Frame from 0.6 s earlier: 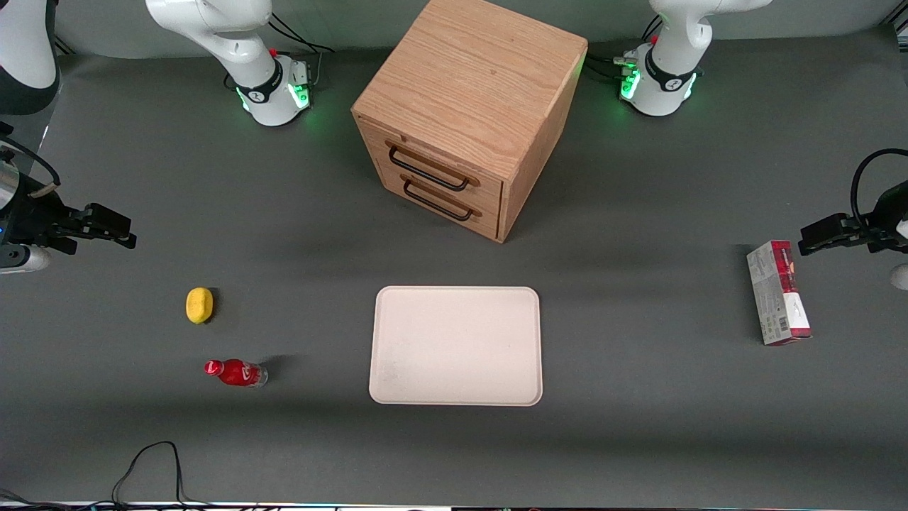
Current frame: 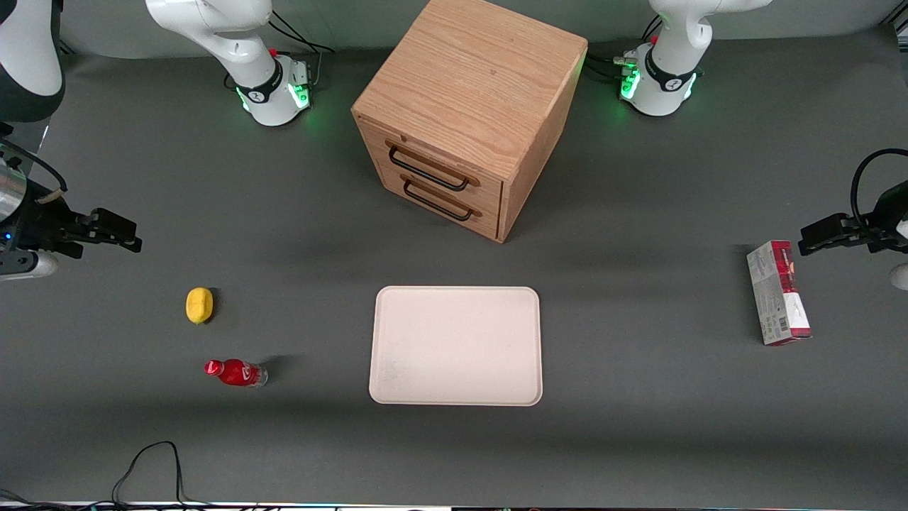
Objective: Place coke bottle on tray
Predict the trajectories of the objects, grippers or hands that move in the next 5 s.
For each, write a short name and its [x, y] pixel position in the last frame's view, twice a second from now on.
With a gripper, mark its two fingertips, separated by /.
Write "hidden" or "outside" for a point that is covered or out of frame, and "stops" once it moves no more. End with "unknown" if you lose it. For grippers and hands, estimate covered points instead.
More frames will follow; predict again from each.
red coke bottle: [237, 373] [237, 373] [237, 373] [237, 373] [237, 373] [237, 373] [234, 373] [207, 363] [164, 310] [274, 298] [350, 307]
gripper: [85, 255]/[139, 249] [106, 321]/[160, 312] [127, 338]/[179, 330] [170, 364]/[216, 357] [196, 375]/[238, 369] [201, 373]/[240, 367] [215, 371]/[229, 369] [180, 361]/[196, 359] [120, 301]/[139, 298] [242, 289]/[261, 281] [339, 290]/[356, 280]

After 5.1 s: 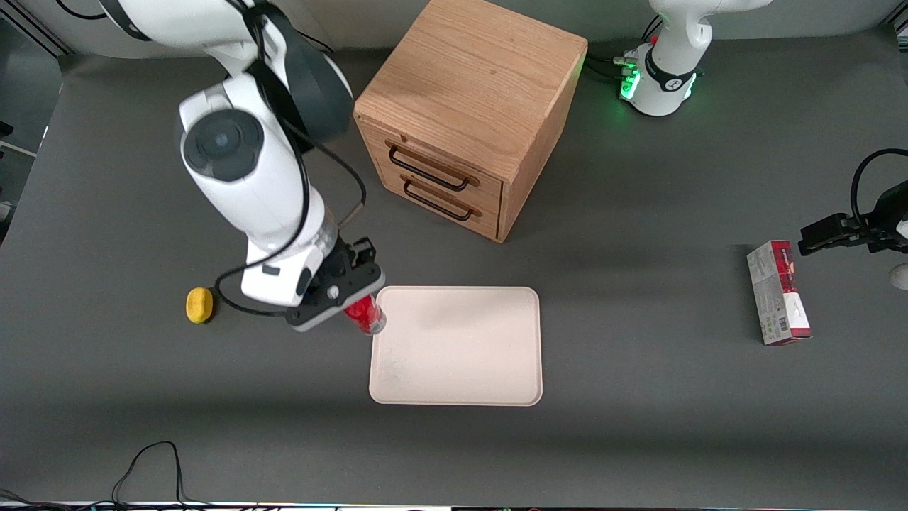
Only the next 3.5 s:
red coke bottle: [363, 311] [375, 336] [386, 361] stops
gripper: [341, 301]/[358, 291] [366, 347]/[380, 338] [371, 356]/[386, 348] [352, 368]/[393, 345] [297, 320]/[349, 295] [167, 284]/[224, 272] [99, 256]/[152, 253] [92, 251]/[145, 248]

